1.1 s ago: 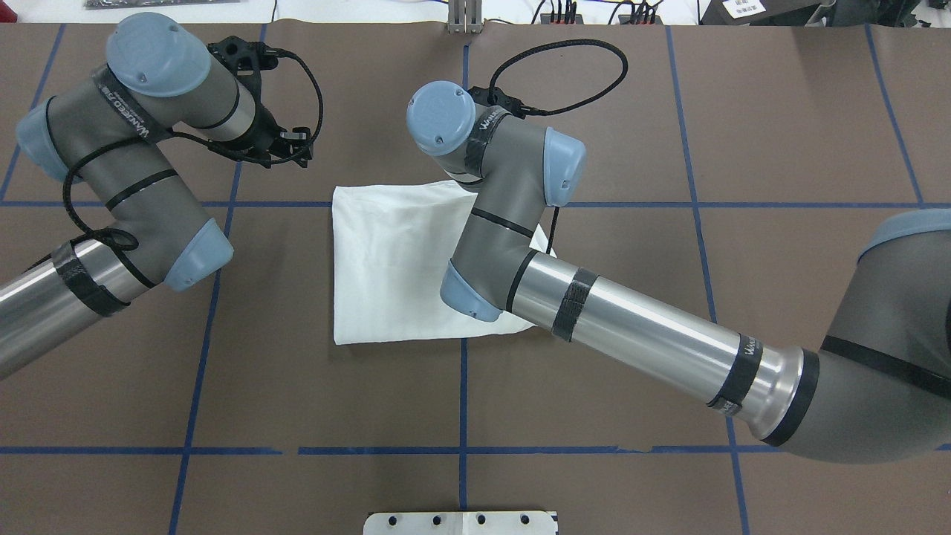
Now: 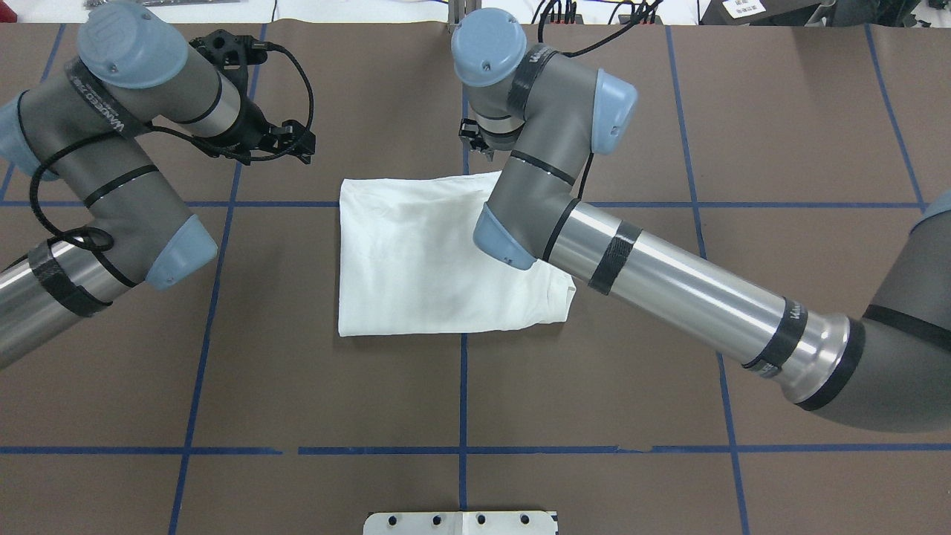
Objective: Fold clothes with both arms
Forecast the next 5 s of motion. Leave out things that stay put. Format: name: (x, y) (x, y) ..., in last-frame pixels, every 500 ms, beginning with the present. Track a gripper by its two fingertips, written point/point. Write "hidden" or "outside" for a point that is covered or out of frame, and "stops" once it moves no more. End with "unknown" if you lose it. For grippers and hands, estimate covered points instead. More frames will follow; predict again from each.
robot's left gripper: (250, 158)/(305, 158) (162, 139)/(219, 149) outside/(46, 143) outside outside outside outside outside outside stops
robot's right gripper: (496, 156)/(534, 161) (608, 119)/(667, 113) (804, 123)/(863, 104) outside outside outside outside outside outside outside outside

